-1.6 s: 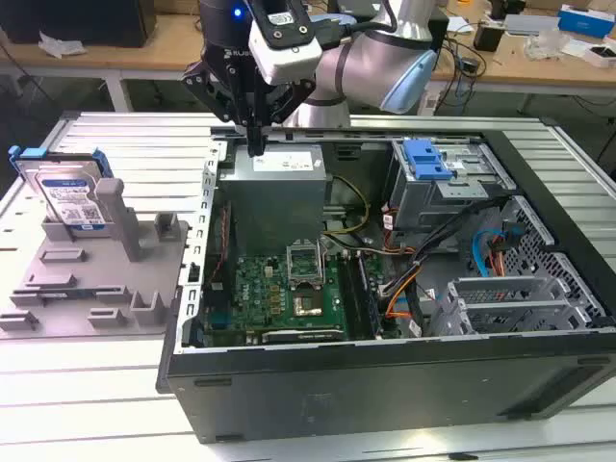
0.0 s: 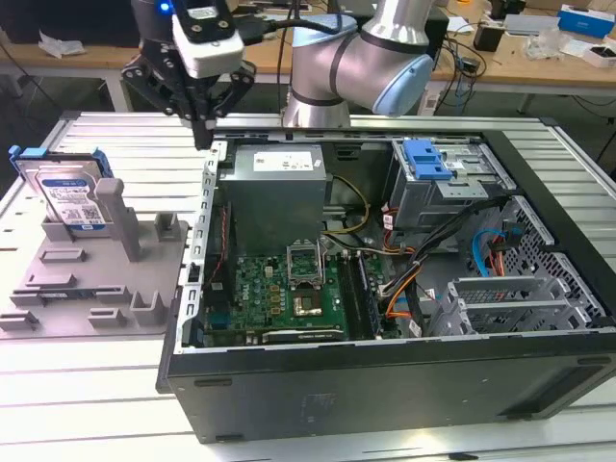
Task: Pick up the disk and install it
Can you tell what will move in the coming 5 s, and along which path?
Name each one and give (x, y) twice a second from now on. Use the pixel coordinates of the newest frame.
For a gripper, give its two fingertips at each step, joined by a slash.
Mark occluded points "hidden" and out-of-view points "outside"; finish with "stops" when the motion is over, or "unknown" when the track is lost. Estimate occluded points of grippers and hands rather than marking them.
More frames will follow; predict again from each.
gripper: (212, 146)/(211, 146) (184, 143)/(184, 143) (161, 140)/(161, 140) (134, 138)/(134, 138) (116, 135)/(115, 135) (99, 130)/(98, 130) (82, 125)/(82, 125) (77, 124)/(77, 124) stops

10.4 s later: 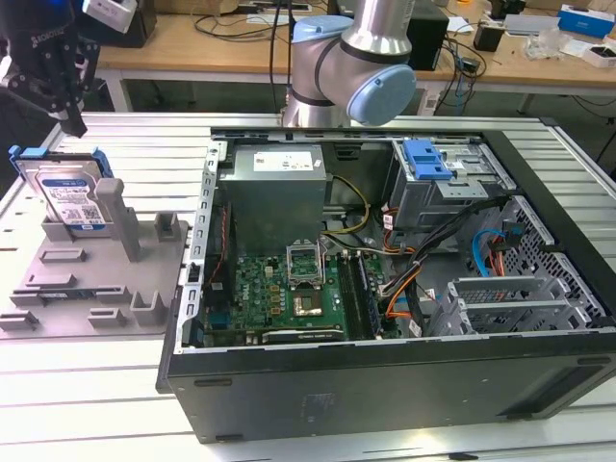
gripper: (73, 132)/(72, 133) (73, 133)/(72, 134) (73, 134)/(73, 135) (74, 135)/(73, 136) (77, 129)/(71, 143) (76, 128)/(73, 145) (77, 128)/(72, 145) (79, 127)/(72, 143) (71, 121)/(63, 137) (47, 124)/(39, 140) (41, 127)/(32, 144)

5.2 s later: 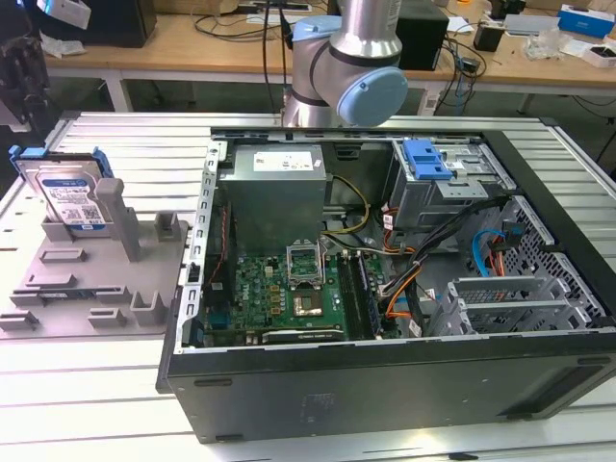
gripper: (42, 128)/(32, 145) (38, 131)/(28, 148) (37, 132)/(27, 149) (37, 133)/(26, 150) (37, 137)/(27, 154) (39, 140)/(29, 157) (40, 142)/(30, 159) (40, 144)/(30, 161) (40, 146)/(30, 163) stops

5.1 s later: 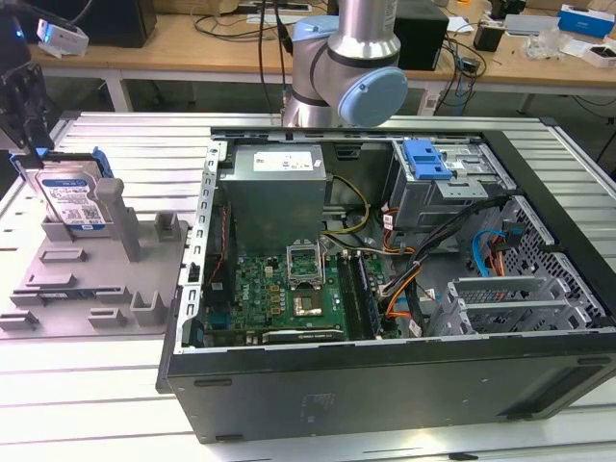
gripper: (41, 149)/(31, 167) (42, 151)/(32, 168) (43, 153)/(33, 171) (44, 156)/(34, 173) (45, 158)/(35, 176) (46, 160)/(36, 177) (47, 162)/(37, 179) (48, 163)/(38, 180) stops

